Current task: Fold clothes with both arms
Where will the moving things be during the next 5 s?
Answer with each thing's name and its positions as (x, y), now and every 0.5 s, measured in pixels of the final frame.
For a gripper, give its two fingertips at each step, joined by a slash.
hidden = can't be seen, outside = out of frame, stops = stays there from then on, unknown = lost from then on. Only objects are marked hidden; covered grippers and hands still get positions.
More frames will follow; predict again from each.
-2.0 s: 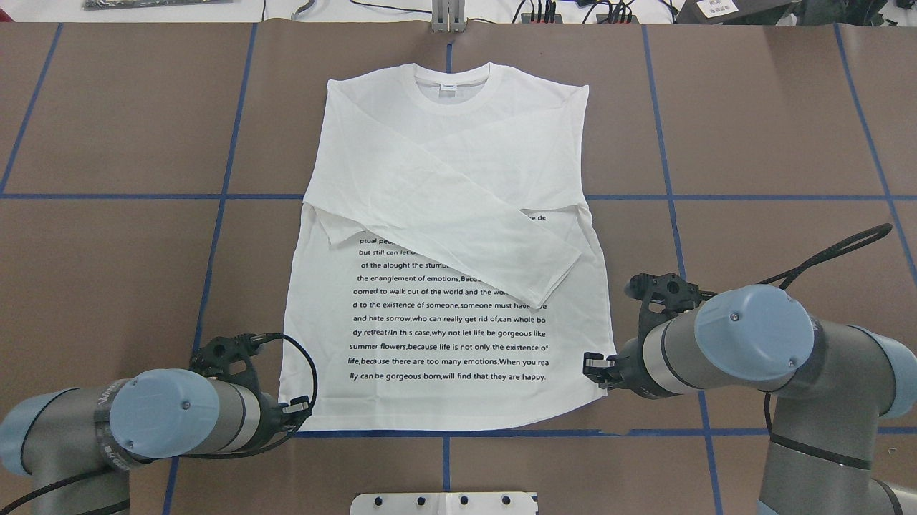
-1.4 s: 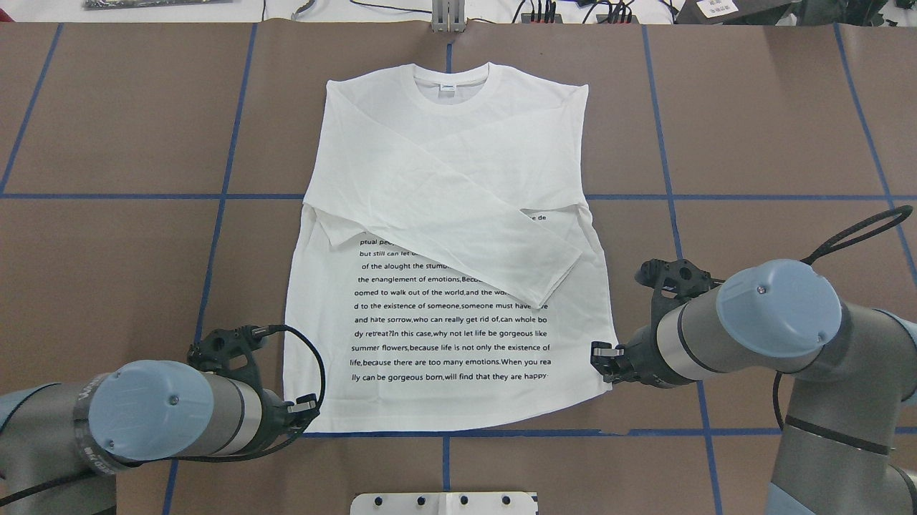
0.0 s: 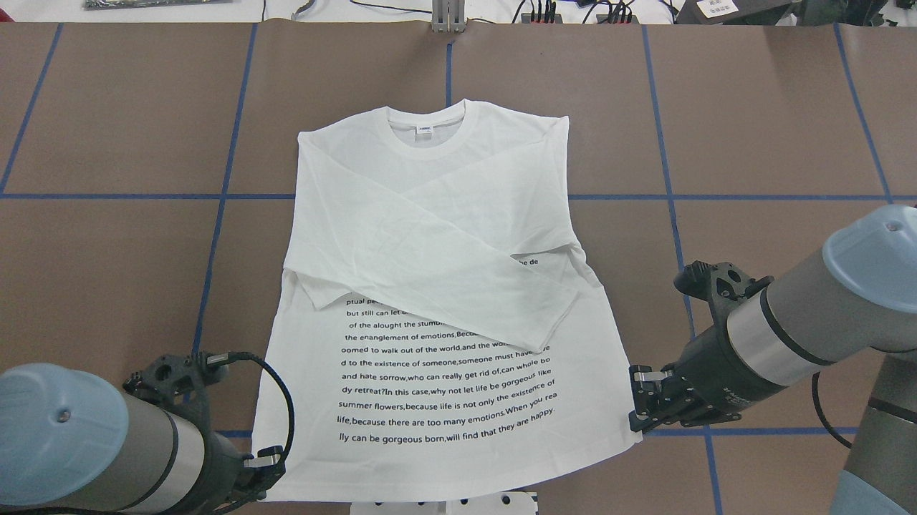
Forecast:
white printed T-shirt: (438, 308) (436, 326) (433, 306) (431, 283) (429, 259) (428, 249) (427, 240) (428, 234) (429, 228) stops
robot's left gripper: (257, 491)/(259, 491) outside (251, 426)/(253, 425) (229, 353)/(231, 352) (241, 310)/(243, 310) (237, 236)/(239, 235) (252, 207)/(254, 206) (264, 178)/(266, 177) (273, 165)/(274, 165) (267, 161)/(269, 161) (265, 159)/(267, 158)
robot's right gripper: (633, 425)/(635, 426) (633, 426)/(635, 426) (615, 357)/(618, 357) (609, 287)/(611, 288) (596, 241)/(598, 242) (587, 200)/(589, 201) (578, 169)/(580, 170) (566, 147)/(569, 148) (570, 134)/(572, 135) (576, 127)/(578, 128) (573, 125)/(576, 125)

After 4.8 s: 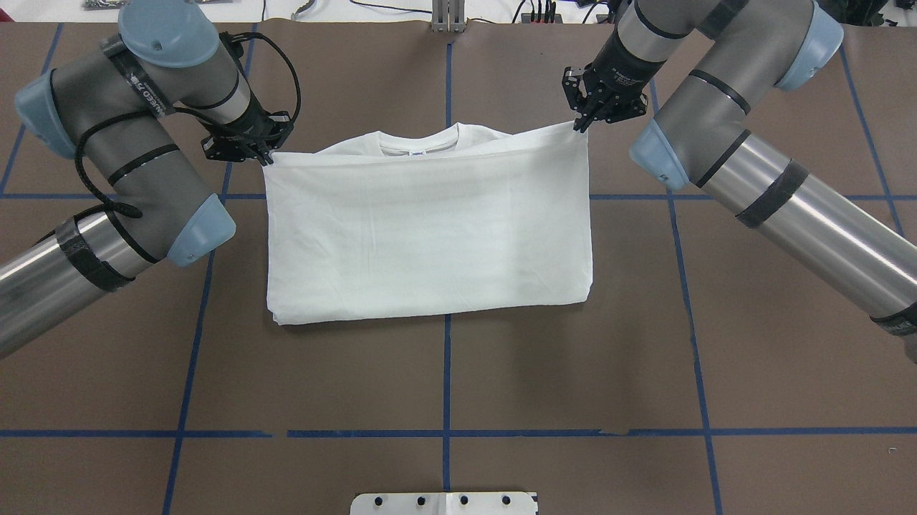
robot's left gripper: (266, 160)/(267, 160) (263, 155)/(265, 155) (272, 148)/(273, 148) (274, 147)/(276, 147) (273, 147)/(276, 146) (254, 150)/(289, 136) (242, 148)/(295, 126) (241, 147)/(295, 122) stops
robot's right gripper: (577, 127)/(579, 128) (570, 122)/(572, 123) (571, 121)/(573, 121) (572, 121)/(574, 122) (562, 118)/(566, 119) (552, 114)/(581, 123) (549, 151)/(600, 164) (554, 226)/(605, 236) (556, 260)/(606, 268) (553, 282)/(595, 287) (554, 287)/(594, 292)

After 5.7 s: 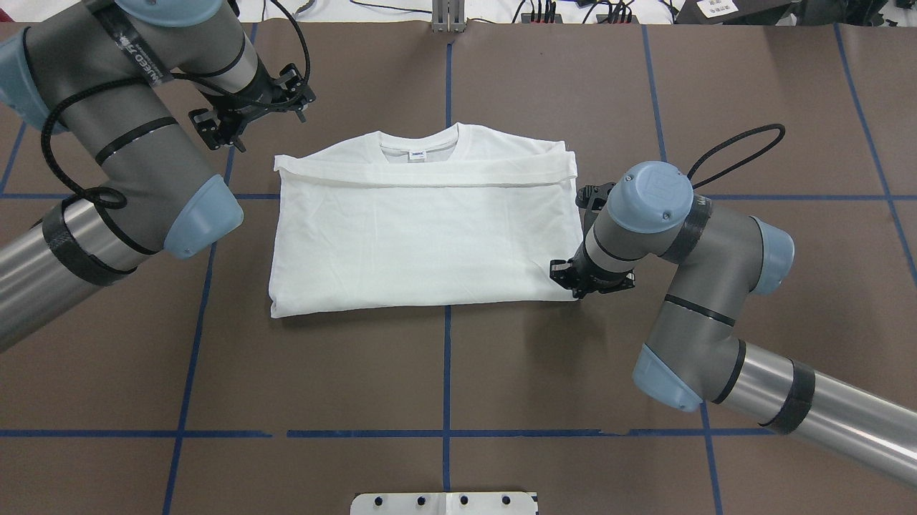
white printed T-shirt: (430, 222) (441, 226) (498, 252) (546, 312) (574, 389) stops
robot's left gripper: (243, 145)/(298, 119) (240, 144)/(296, 117) (232, 144)/(289, 118) (227, 141)/(284, 115) (229, 147)/(286, 121) (260, 189)/(319, 166) (346, 295)/(402, 272) (375, 362)/(429, 341) (377, 371)/(428, 351) (382, 371)/(428, 352) (400, 366)/(418, 359)
robot's right gripper: (576, 292)/(578, 293) (583, 284)/(584, 284) (656, 307)/(657, 308) (689, 432)/(690, 432) outside outside (563, 418)/(625, 411) (558, 342)/(622, 344) (560, 332)/(623, 335) (556, 322)/(620, 326) (561, 316)/(624, 320)

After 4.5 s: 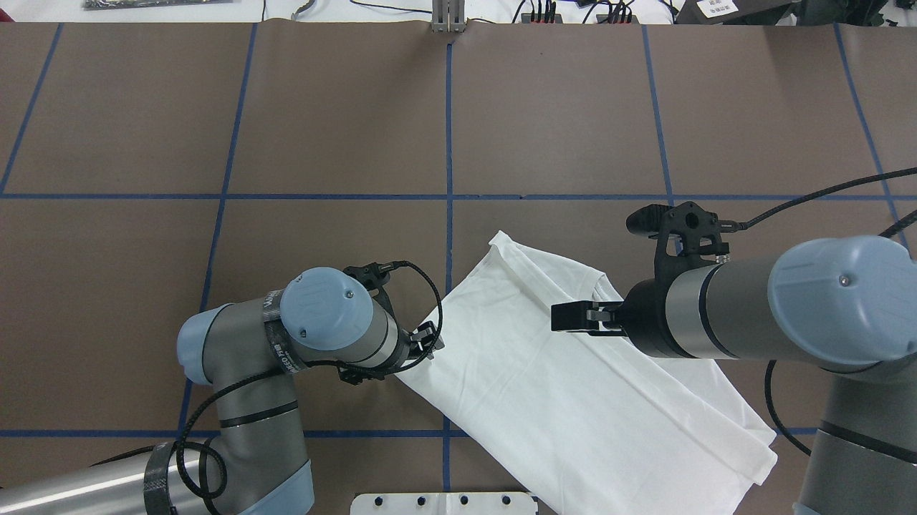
white printed T-shirt: (576, 395) (574, 392) (565, 379) (542, 356) (498, 311) (478, 277) (476, 266) (469, 247) stops
robot's left gripper: (382, 371)/(428, 352) (400, 366)/(419, 359) (409, 344)/(411, 343) (367, 266)/(368, 265) (339, 199)/(341, 198) (367, 148)/(369, 147) (383, 122)/(384, 121) (392, 110)/(393, 109) (379, 104)/(394, 98) (333, 115)/(376, 98) (281, 148)/(332, 133)
robot's right gripper: (556, 323)/(620, 326) (560, 316)/(624, 320) (569, 307)/(633, 313) (575, 298)/(638, 305) (577, 292)/(640, 300) (580, 284)/(643, 293) (580, 282)/(643, 291) (579, 282)/(641, 292) (569, 279)/(631, 288) (550, 284)/(610, 286) (508, 310)/(567, 301)

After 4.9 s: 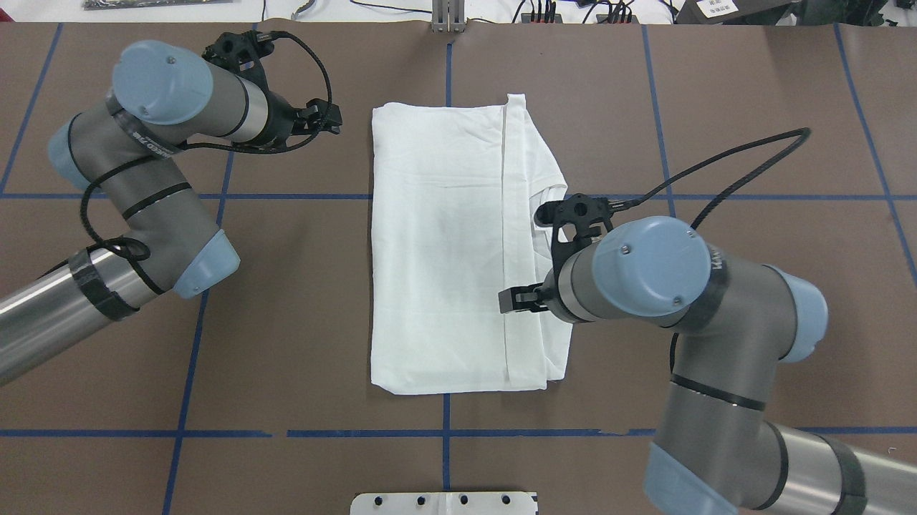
robot's left gripper: (288, 143)/(336, 128) (273, 165)/(328, 150) (275, 174)/(330, 159) (276, 177)/(331, 161) (277, 176)/(332, 161) (280, 180)/(335, 165) (286, 184)/(341, 169) (299, 191)/(353, 175) stops
robot's right gripper: (518, 303)/(576, 297) (489, 338)/(543, 320) (492, 363)/(543, 341) (501, 372)/(550, 348) (504, 374)/(553, 349) (511, 364)/(560, 339) (524, 355)/(573, 330) (573, 361)/(622, 334) (584, 355)/(634, 328) (526, 350)/(576, 322) (511, 386)/(555, 357)

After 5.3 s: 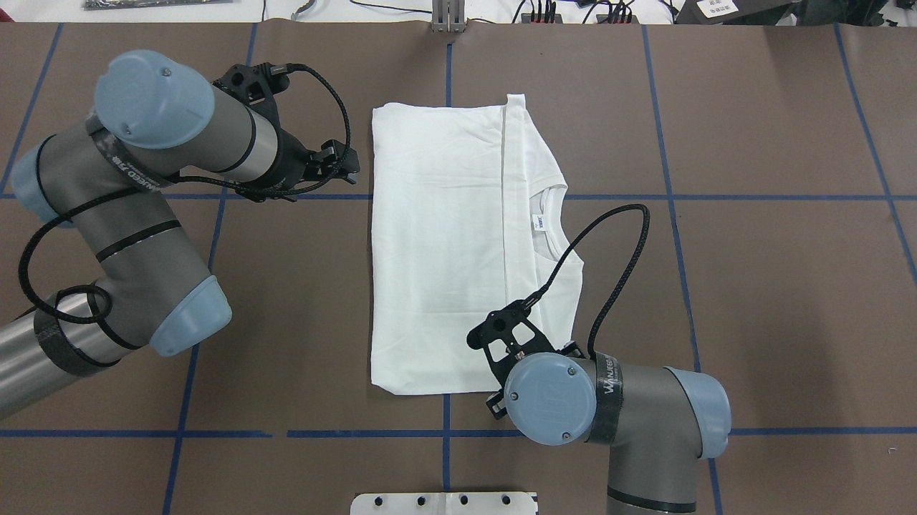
robot's right gripper: (512, 390)/(552, 362) (523, 379)/(537, 368) (533, 364)/(535, 363) (558, 363)/(560, 362) (569, 375)/(571, 374) (559, 367)/(591, 353) (539, 351)/(591, 329) (531, 345)/(582, 322) (535, 349)/(584, 326) (537, 351)/(586, 328) (553, 337)/(602, 314)

